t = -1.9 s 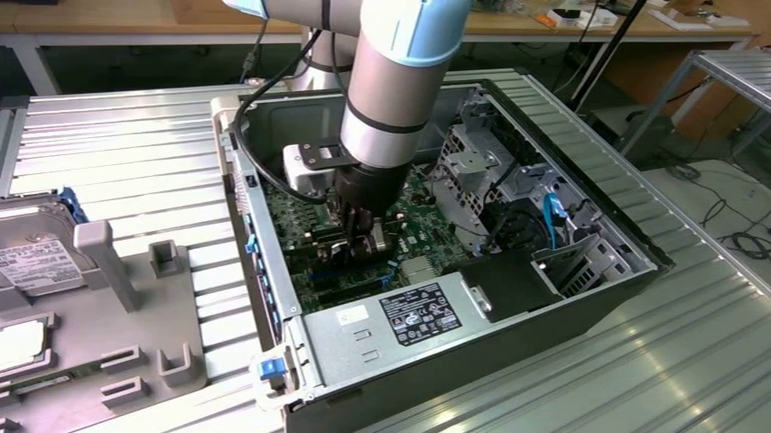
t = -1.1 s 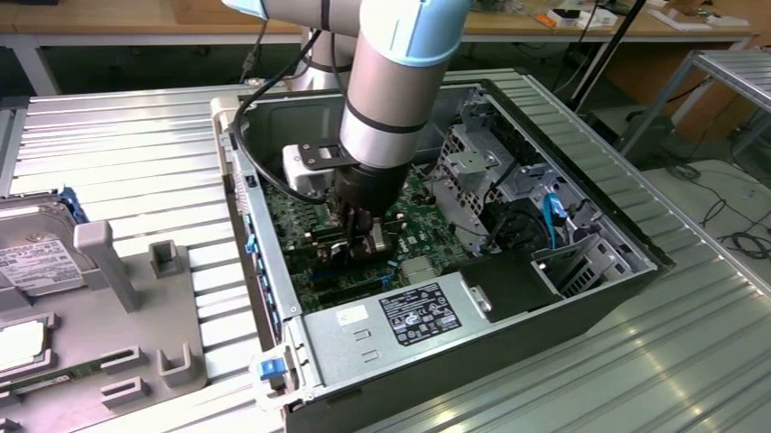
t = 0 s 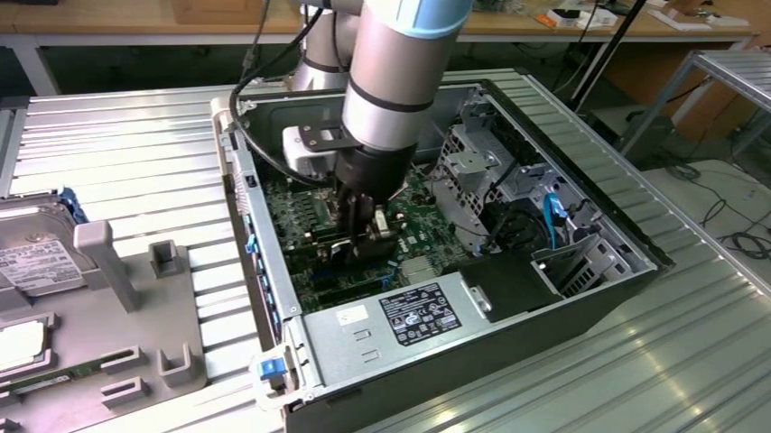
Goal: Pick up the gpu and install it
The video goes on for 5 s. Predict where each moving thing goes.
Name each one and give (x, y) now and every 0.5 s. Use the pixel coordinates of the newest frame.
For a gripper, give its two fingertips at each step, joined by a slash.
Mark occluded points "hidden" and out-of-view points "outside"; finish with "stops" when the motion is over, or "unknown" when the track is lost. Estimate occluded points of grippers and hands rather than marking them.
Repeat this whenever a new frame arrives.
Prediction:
robot gripper: (364, 256)/(349, 233) (367, 246)/(350, 219) (368, 237)/(353, 213) (363, 232)/(357, 221) (361, 229)/(359, 225) (361, 229)/(359, 225) (361, 229)/(359, 225) (361, 229)/(359, 225) (359, 236)/(357, 233) (358, 241)/(355, 237) (357, 243)/(354, 240)

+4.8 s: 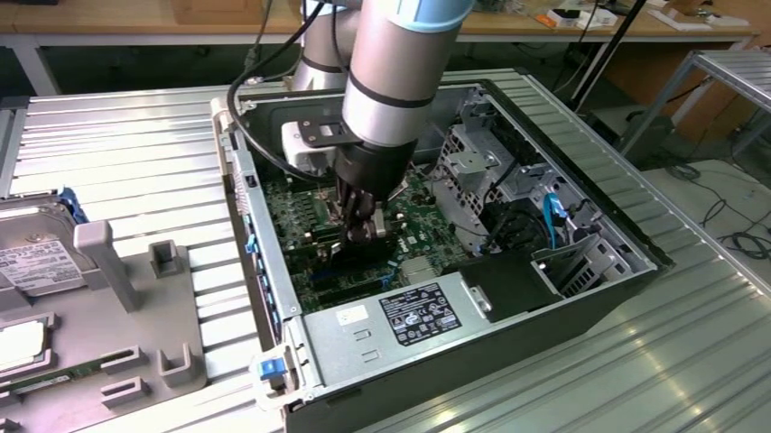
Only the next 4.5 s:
robot gripper: (357, 243)/(354, 239) (357, 244)/(354, 240) (357, 244)/(354, 241) (357, 244)/(354, 241) (357, 244)/(354, 241) (352, 241)/(350, 238) (346, 237)/(344, 234) (340, 233)/(338, 230) (335, 230)/(332, 226) (331, 227)/(329, 224)

